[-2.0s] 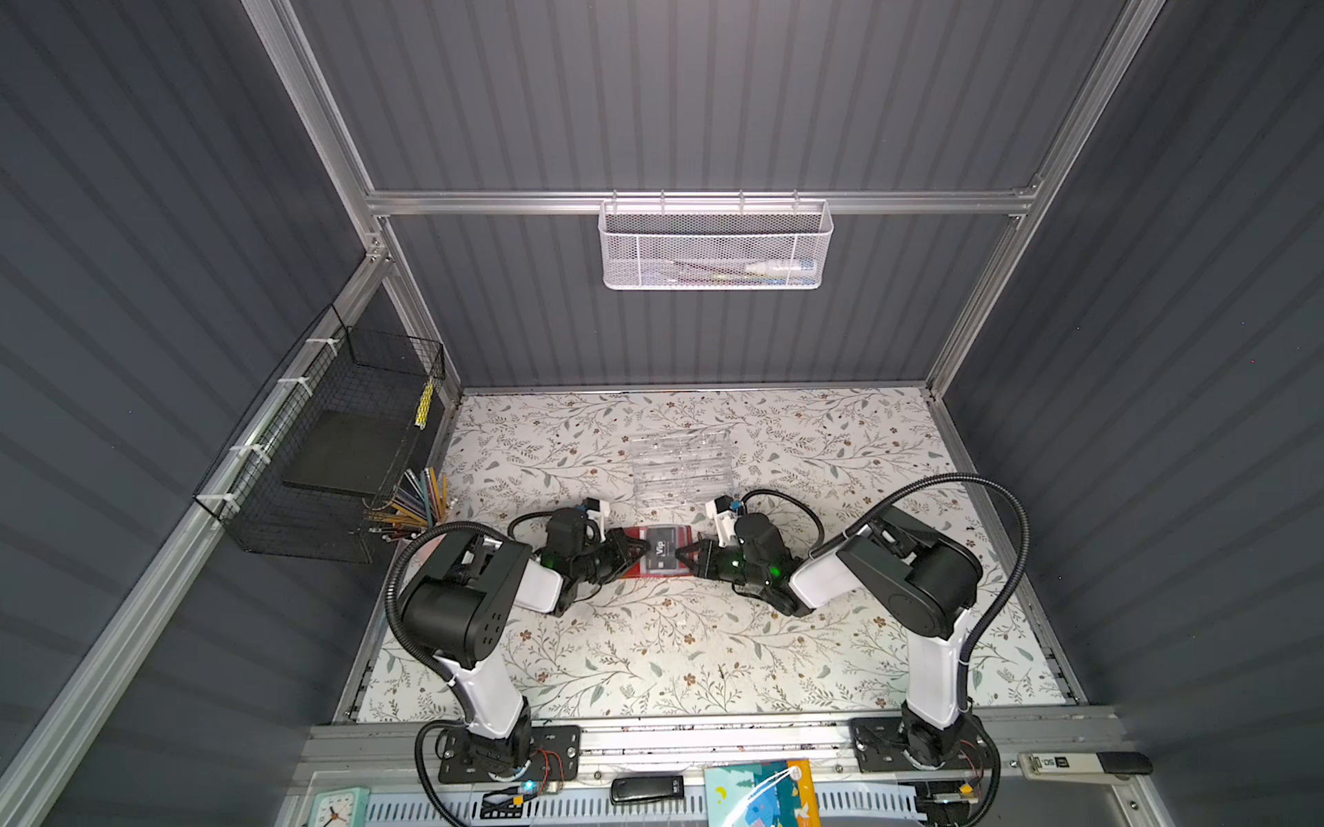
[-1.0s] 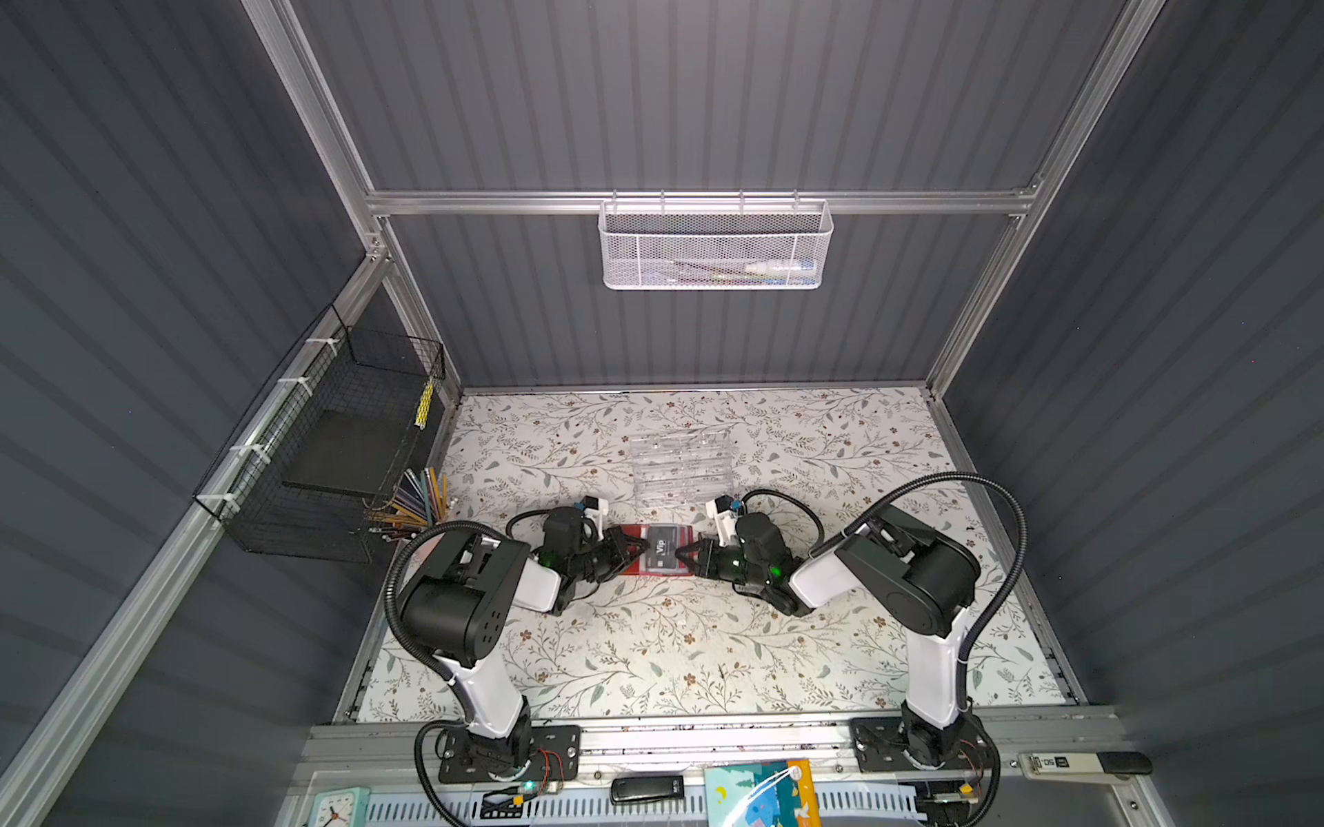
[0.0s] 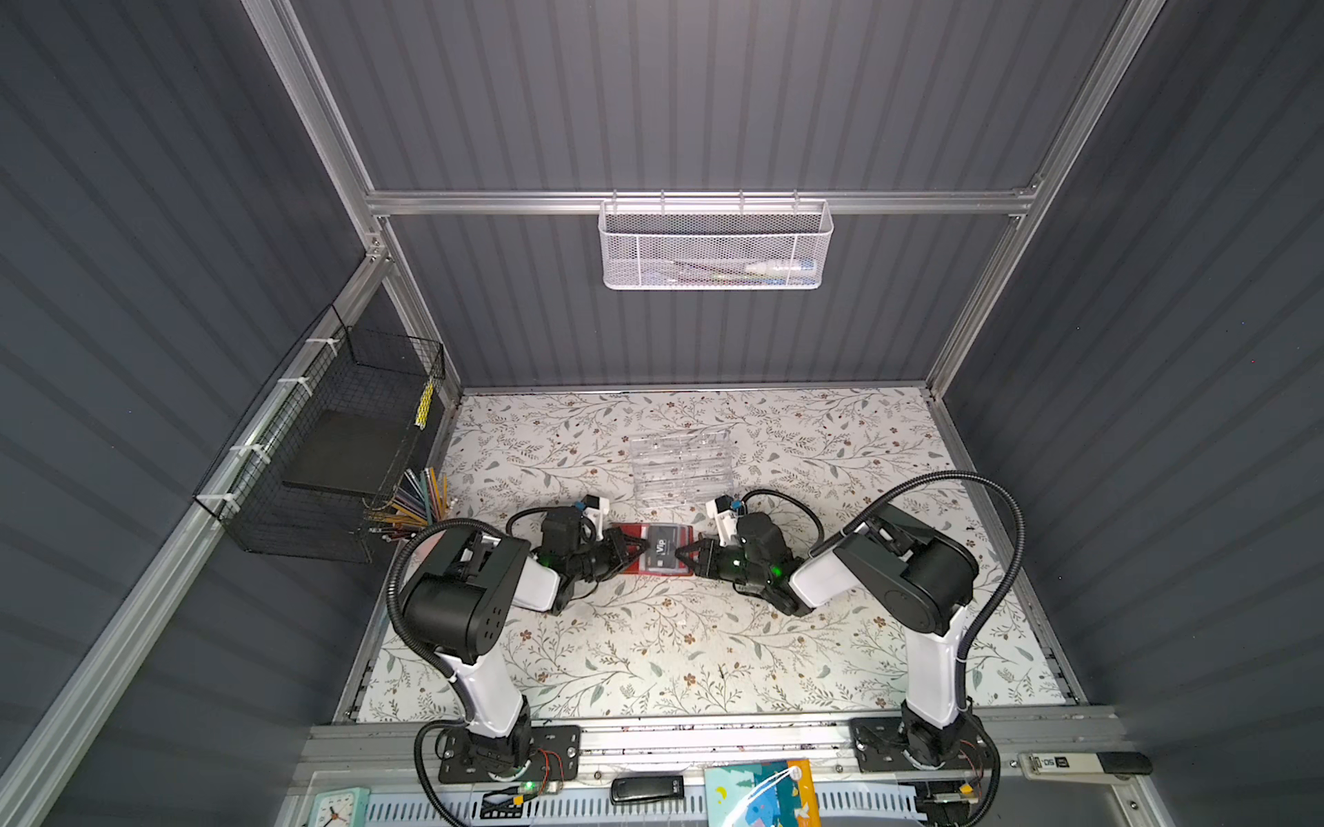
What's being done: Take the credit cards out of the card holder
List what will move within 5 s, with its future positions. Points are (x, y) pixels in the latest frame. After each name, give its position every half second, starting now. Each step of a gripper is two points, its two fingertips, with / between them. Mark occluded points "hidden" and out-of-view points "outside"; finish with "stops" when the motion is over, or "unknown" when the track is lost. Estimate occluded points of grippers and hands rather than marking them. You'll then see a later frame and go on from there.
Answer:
robot's left gripper: (649, 546)/(650, 545) (650, 547)/(652, 545) (650, 548)/(653, 546) (650, 547)/(655, 545) (651, 546)/(656, 543) (651, 546)/(657, 543) (650, 545)/(655, 542) (673, 564)/(676, 562) (671, 567)/(674, 566) (655, 563)/(661, 561) (640, 568)/(649, 564)

